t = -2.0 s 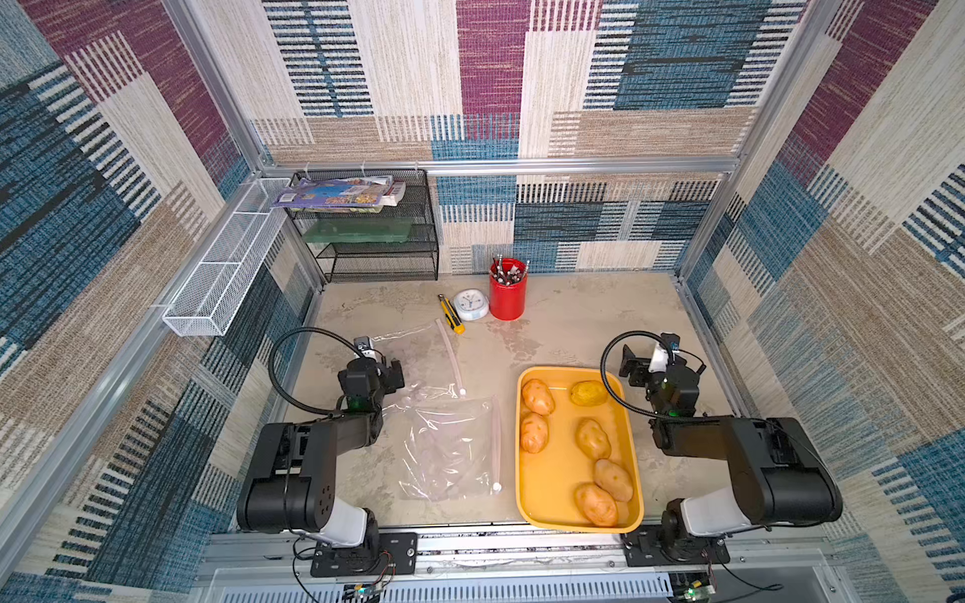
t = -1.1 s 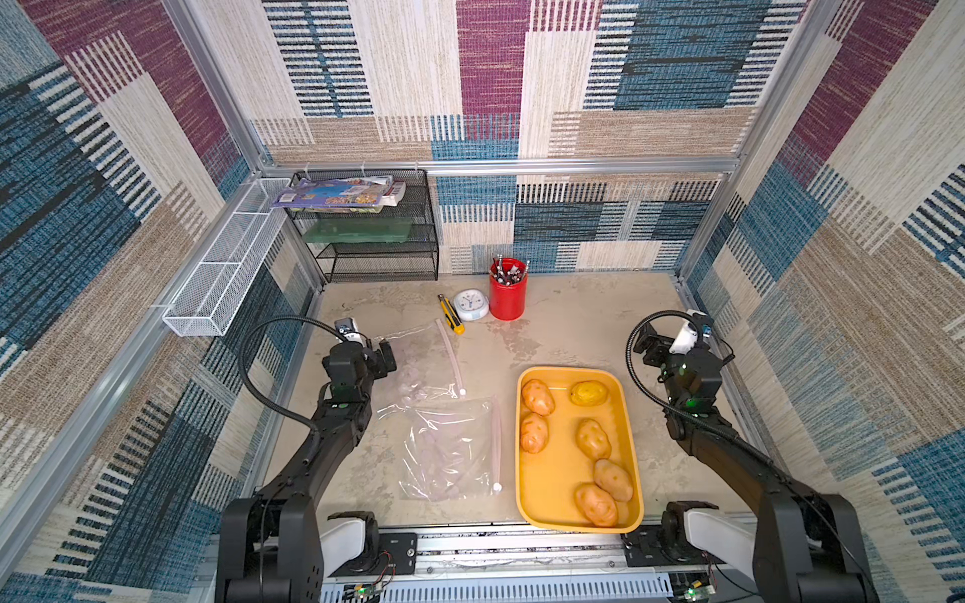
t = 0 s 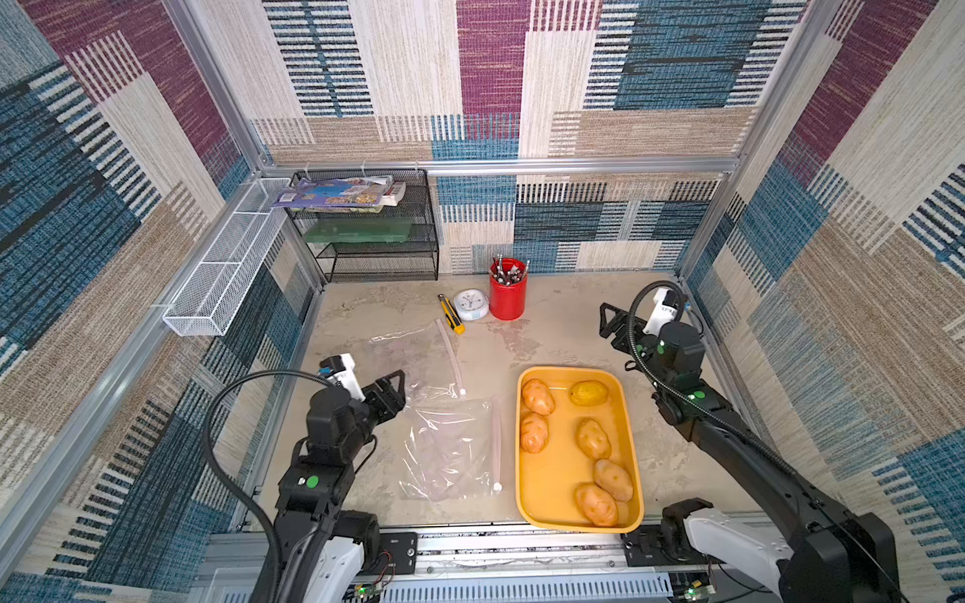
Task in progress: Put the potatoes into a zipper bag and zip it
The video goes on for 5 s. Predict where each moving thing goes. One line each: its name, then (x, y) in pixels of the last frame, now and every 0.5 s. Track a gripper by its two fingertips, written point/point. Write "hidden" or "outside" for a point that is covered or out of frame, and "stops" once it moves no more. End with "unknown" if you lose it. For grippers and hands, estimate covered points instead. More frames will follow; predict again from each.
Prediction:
clear zipper bag: (449, 448) (449, 448) (449, 448) (449, 448) (449, 448) (449, 446) (451, 442) (456, 435) stops
robot's left gripper: (378, 385)/(402, 374) (444, 396)/(474, 394) (487, 432)/(510, 438) (485, 437)/(502, 442) (491, 441)/(494, 442) (493, 433)/(494, 433) (488, 424)/(489, 424) (483, 406)/(484, 406) (484, 401)/(485, 401) stops
robot's right gripper: (602, 306)/(630, 318) (598, 326)/(627, 339) (605, 331)/(635, 344) (609, 335)/(640, 349) (609, 336)/(640, 351) (612, 337)/(643, 354) (603, 342)/(631, 358) (521, 379)/(549, 385) (488, 385)/(514, 387) (485, 389)/(504, 390) (485, 385)/(499, 386)

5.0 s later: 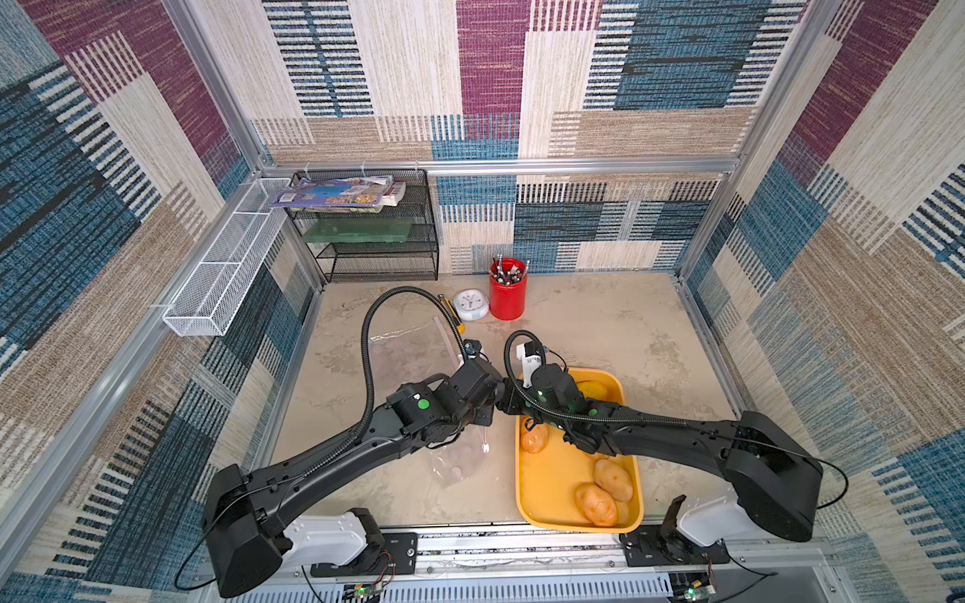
clear zipper bag: (458, 430) (454, 422) (453, 417) (455, 411) (462, 399) (454, 404) (454, 401) (455, 397) (459, 402) stops
robot's left gripper: (479, 396)/(480, 396) (471, 385)/(472, 385) (464, 377)/(465, 377) (465, 374)/(467, 374) (485, 367)/(486, 368) (469, 383)/(470, 384) (467, 382)/(468, 382) (462, 377)/(463, 377) (477, 388)/(478, 389) stops
robot's right gripper: (485, 385)/(499, 386) (494, 387)/(496, 387) (520, 397)/(522, 398) (518, 401)/(520, 401) (513, 405)/(520, 405) (514, 414)/(528, 414) (516, 407)/(545, 405) (534, 409)/(567, 411) (533, 431)/(565, 434) (524, 430)/(554, 433) (522, 427)/(544, 429)

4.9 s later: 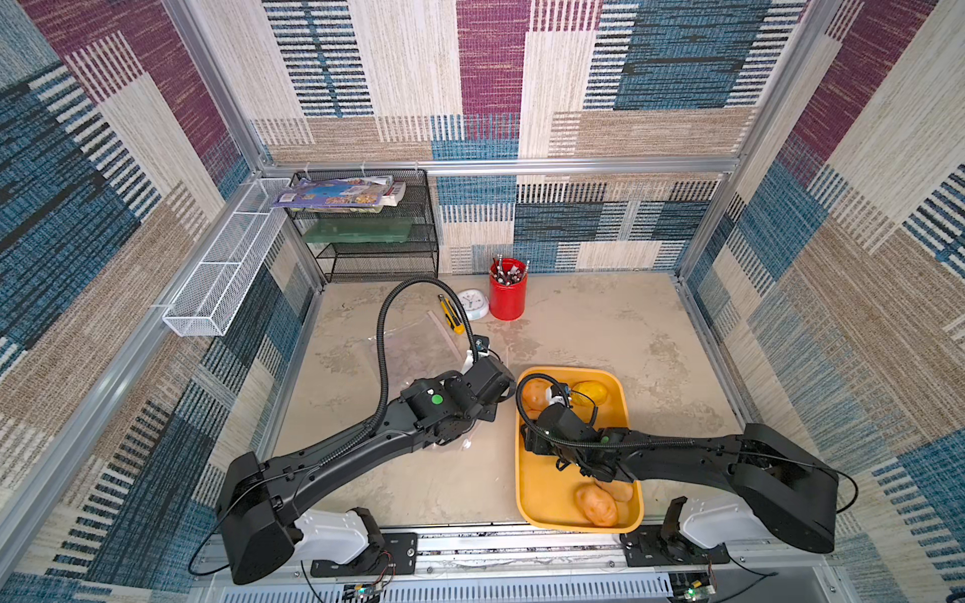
orange potato: hidden hidden (544, 393) (529, 388) (514, 382) hidden hidden hidden hidden hidden hidden
robot's right gripper: (522, 429)/(547, 431) (528, 420)/(549, 422) (534, 399)/(555, 401) (523, 384)/(544, 382) (499, 386)/(519, 384) (487, 389)/(508, 387) (487, 397)/(508, 397) (485, 397)/(512, 396) (482, 400)/(515, 397) (500, 396)/(529, 393) (558, 385)/(591, 391)

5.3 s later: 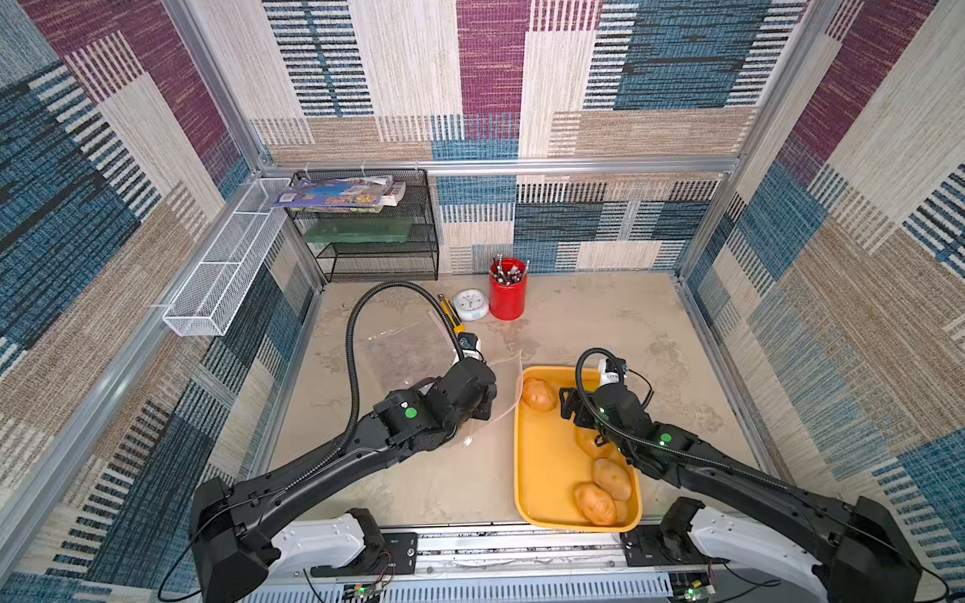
orange potato: (538, 395) (538, 395) hidden hidden hidden (565, 372) hidden hidden hidden hidden hidden
robot's right gripper: (561, 391)/(595, 397) (538, 399)/(574, 401) (525, 401)/(558, 400) (527, 398)/(549, 397) (542, 393)/(564, 393) (550, 378)/(573, 379) (508, 387)/(531, 382) (478, 397)/(501, 392) (480, 401)/(503, 397) (487, 398)/(513, 395) (485, 398)/(520, 394)

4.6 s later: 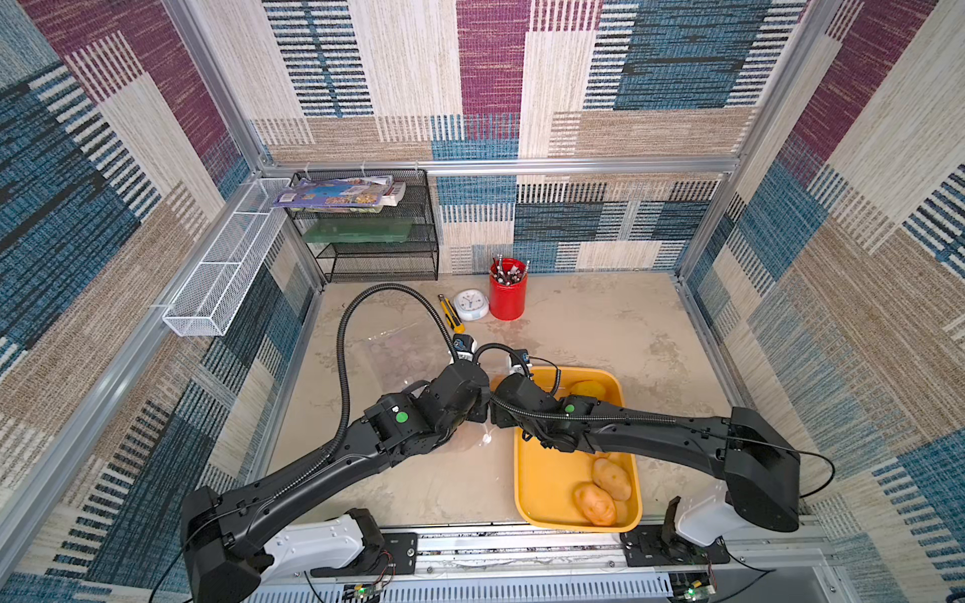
yellow potato: (587, 393) (587, 393) hidden hidden hidden hidden hidden hidden hidden hidden (576, 375)
robot's right gripper: (490, 398)/(516, 395) (485, 398)/(521, 393) (506, 389)/(543, 384) (577, 379)/(612, 388) (584, 393)/(617, 406) (573, 398)/(606, 411) (573, 392)/(606, 405) (581, 390)/(616, 406) (580, 389)/(599, 397) (564, 384)/(584, 389) (560, 380)/(579, 382)

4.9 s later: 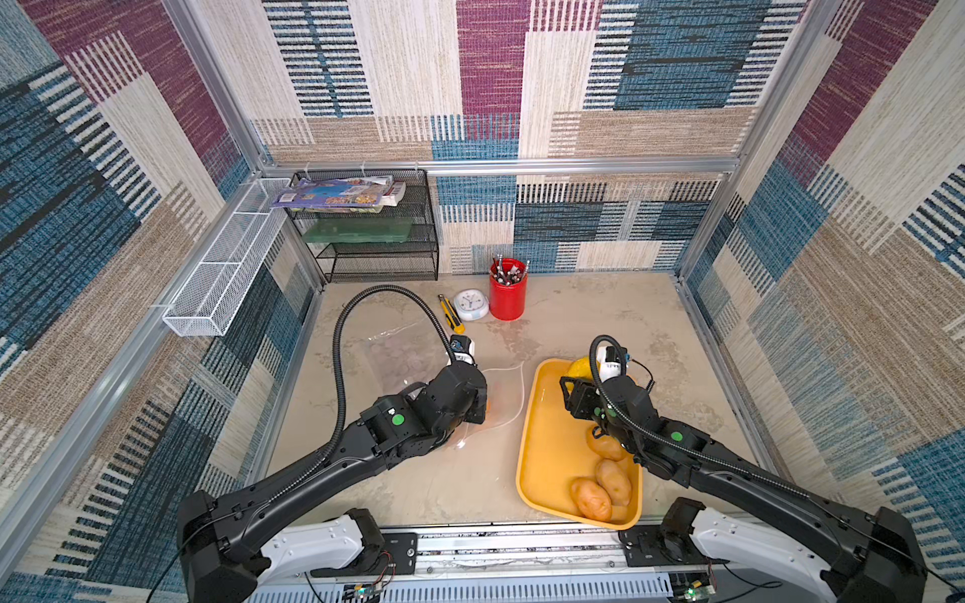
yellow potato: (581, 374) (556, 382) (532, 390) (511, 396) (498, 400) (492, 407) stops
yellow tray: (582, 443) (582, 443) (582, 443) (582, 443) (582, 443) (582, 443) (583, 442) (584, 433) (583, 415) (582, 407) (582, 407)
golden-brown potato: (605, 442) hidden hidden hidden hidden hidden hidden (609, 433) (609, 416) (609, 410) hidden
tan potato: (614, 482) (614, 482) (614, 482) (614, 482) (614, 482) (614, 482) (615, 482) (615, 473) (613, 454) (612, 446) (612, 446)
large orange potato: (591, 499) (591, 499) (591, 499) (591, 499) (591, 499) (591, 499) (590, 498) (590, 488) (590, 468) (590, 458) (590, 458)
robot's right gripper: (561, 380)/(580, 383) (542, 388)/(558, 384) (509, 410)/(525, 402) (495, 413)/(512, 405) (484, 412)/(510, 404) (498, 403)/(524, 396) (590, 396)/(611, 406) (594, 380)/(612, 392) (575, 345)/(592, 354) (569, 334)/(594, 344) (516, 382)/(544, 380)

